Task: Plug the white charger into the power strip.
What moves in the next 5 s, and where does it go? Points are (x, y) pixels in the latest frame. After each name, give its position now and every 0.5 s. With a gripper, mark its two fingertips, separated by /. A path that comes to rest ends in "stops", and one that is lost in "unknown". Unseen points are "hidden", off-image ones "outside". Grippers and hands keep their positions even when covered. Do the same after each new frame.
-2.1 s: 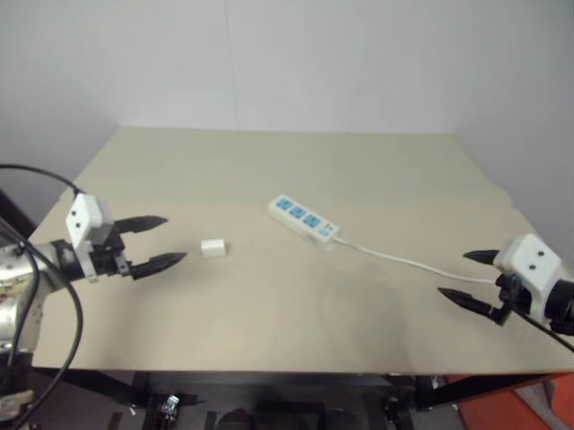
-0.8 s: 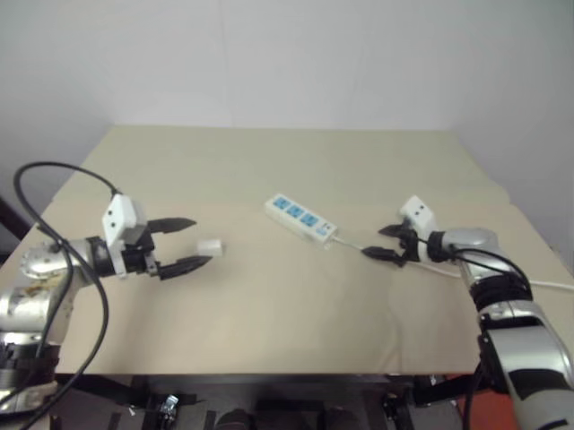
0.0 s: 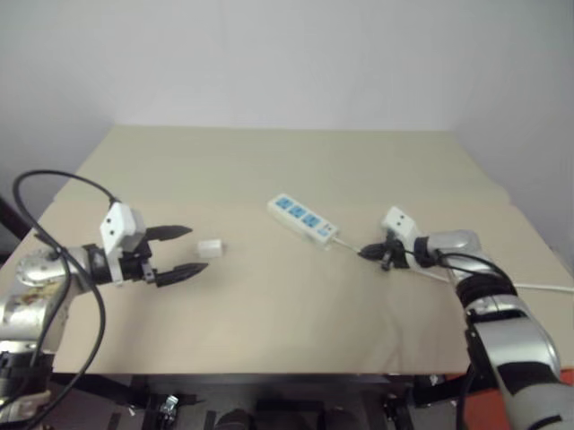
white power strip with blue sockets: (303, 221) (320, 247) (320, 247) (320, 247) (320, 247) (317, 251) (317, 252) (303, 268) (289, 285) (285, 285) (284, 282)
left gripper: (193, 229)/(209, 263) (200, 229)/(215, 262) (200, 229)/(214, 262) (198, 229)/(211, 263) (197, 234)/(211, 270) (197, 233)/(211, 269) (197, 233)/(211, 269) (211, 213)/(218, 247) (224, 193)/(225, 226) (203, 230)/(207, 254) (206, 240)/(211, 263)
right gripper: (361, 250)/(358, 254) (383, 281)/(379, 288) (394, 238)/(367, 255) (364, 254)/(340, 271) (353, 256)/(331, 276) (348, 257)/(326, 275) (347, 258)/(325, 275) (334, 265)/(320, 290) (320, 272)/(316, 304) (315, 270)/(312, 304) (314, 269)/(310, 302)

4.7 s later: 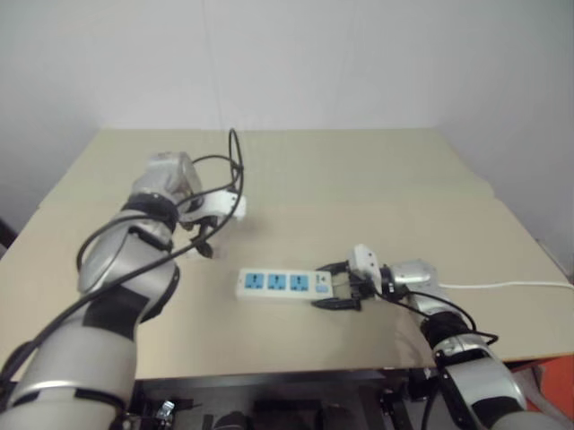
white charger: (201, 251) (201, 251) (201, 251) (206, 243) (209, 207) (232, 212) (275, 251) (289, 264) (293, 269) (294, 271) (295, 273)
left gripper: (206, 235)/(212, 257) (205, 244)/(211, 267) (207, 246)/(211, 259) (217, 239)/(221, 248) (220, 193)/(223, 205) (239, 190)/(241, 202) (282, 232)/(282, 243) (299, 247)/(298, 258) (304, 254)/(303, 266) (306, 256)/(305, 268) (307, 258)/(306, 270)

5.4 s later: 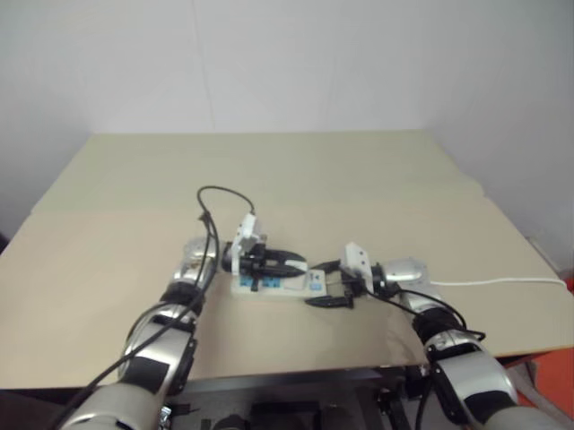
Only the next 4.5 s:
left gripper: (307, 260)/(306, 272) (305, 260)/(306, 273) (303, 262)/(303, 275) (301, 264)/(301, 280) (297, 265)/(297, 289) (275, 257)/(275, 290) (239, 246)/(241, 283) (204, 236)/(207, 276) (160, 244)/(164, 286) (132, 250)/(138, 294)
right gripper: (309, 269)/(304, 301) (309, 269)/(305, 301) (309, 269)/(304, 301) (309, 269)/(303, 302) (309, 270)/(304, 302) (314, 269)/(310, 302) (323, 269)/(320, 303) (331, 269)/(331, 304) (377, 260)/(380, 298) (415, 256)/(420, 297)

